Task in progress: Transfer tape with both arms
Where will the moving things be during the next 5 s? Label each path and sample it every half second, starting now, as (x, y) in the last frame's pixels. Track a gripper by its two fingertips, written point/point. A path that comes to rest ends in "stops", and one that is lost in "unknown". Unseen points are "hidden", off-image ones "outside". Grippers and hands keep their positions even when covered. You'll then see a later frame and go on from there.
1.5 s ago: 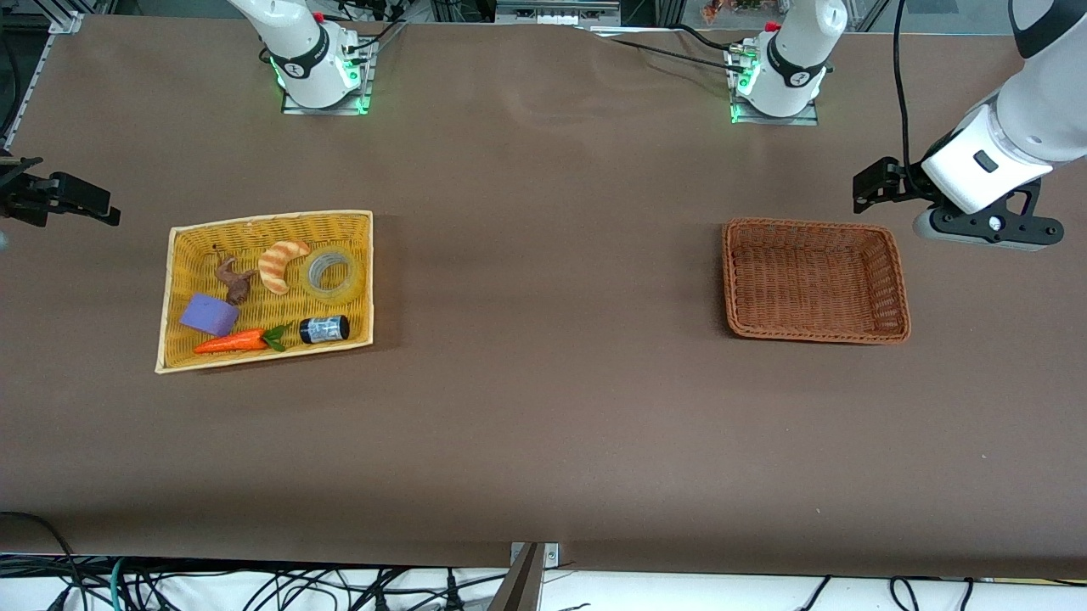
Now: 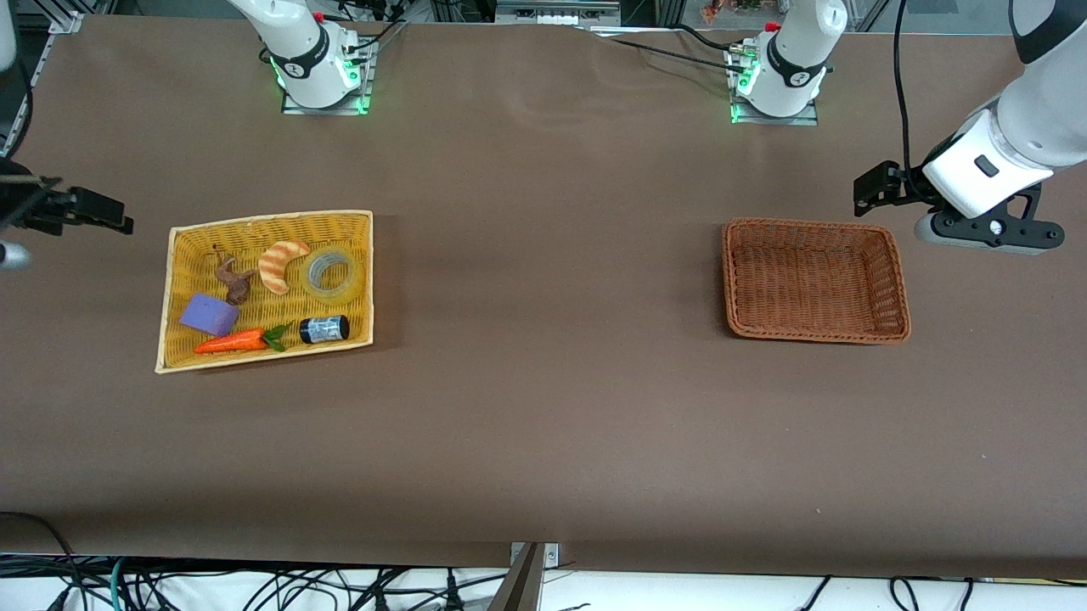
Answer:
yellow tape roll: (331, 275) (331, 275) (331, 275) (331, 275) (332, 275) (331, 274) (327, 269) (452, 262) (541, 269) (566, 272) (564, 277)
robot's right gripper: (65, 229)/(129, 228) (158, 270)/(213, 266) (246, 270)/(292, 269) (269, 272)/(313, 271) (286, 277)/(324, 275) (312, 279)/(322, 278) (289, 272)/(300, 272) (419, 260)/(431, 260) (522, 264)/(533, 266) (538, 269)/(548, 271) (540, 275)/(551, 277)

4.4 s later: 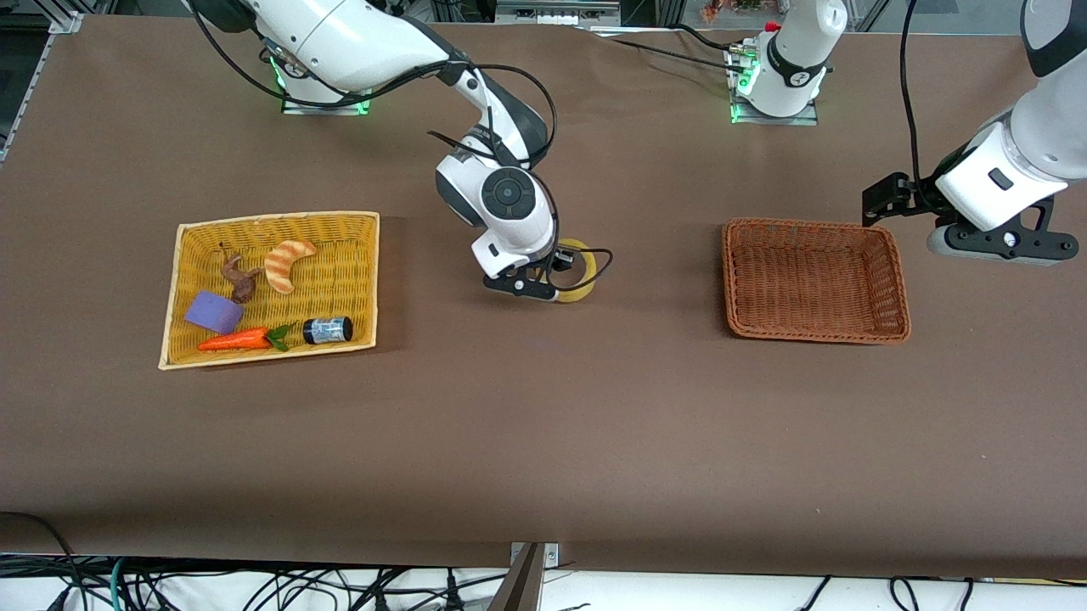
yellow tape roll: (567, 270) (564, 277) (564, 277) (564, 277) (564, 277) (564, 277) (564, 277) (564, 277) (564, 277) (570, 278) (624, 283)
robot's left gripper: (867, 219)/(934, 226) (867, 219)/(934, 226) (867, 221)/(933, 227) (853, 222)/(915, 227) (783, 240)/(839, 242) (646, 266)/(694, 260) (581, 278)/(622, 270) (572, 276)/(613, 268) (565, 274)/(605, 267) (578, 274)/(594, 271) (641, 281)/(652, 281)
robot's right gripper: (539, 267)/(549, 269) (540, 274)/(550, 276) (520, 281)/(553, 286) (334, 286)/(394, 285) (108, 271)/(177, 274) (43, 246)/(117, 255) (26, 218)/(99, 229) (32, 221)/(102, 232) (35, 224)/(104, 235) stops

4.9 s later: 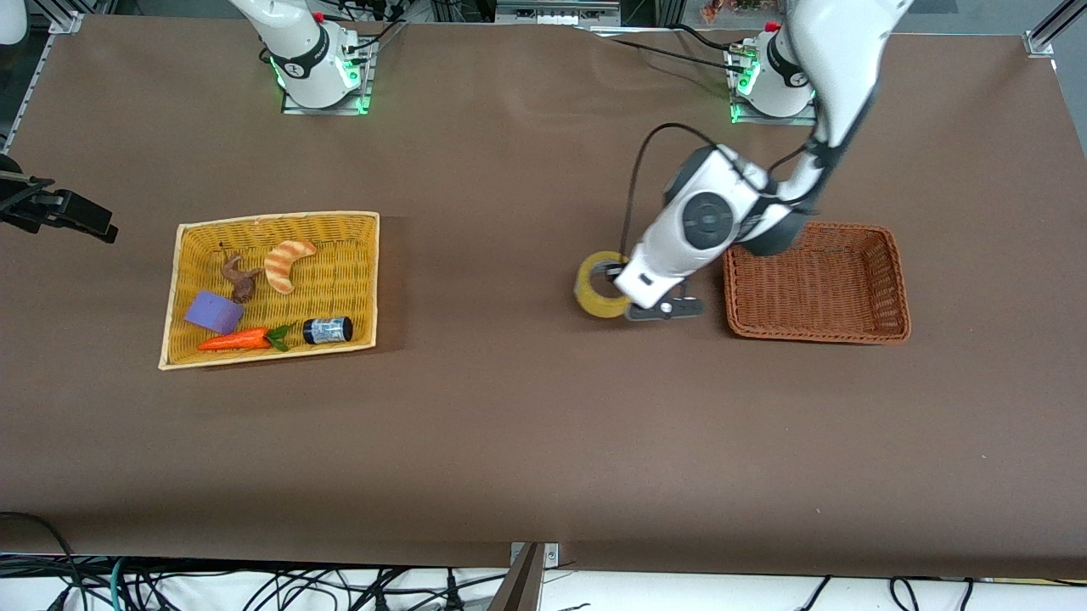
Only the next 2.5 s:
yellow tape roll: (605, 285) (748, 270) (776, 266) (778, 274) stops
robot's left gripper: (622, 280)/(633, 279) (767, 272)/(779, 275) (790, 265)/(800, 267) (796, 278)/(814, 282) (800, 269)/(845, 280) (832, 251)/(887, 262)

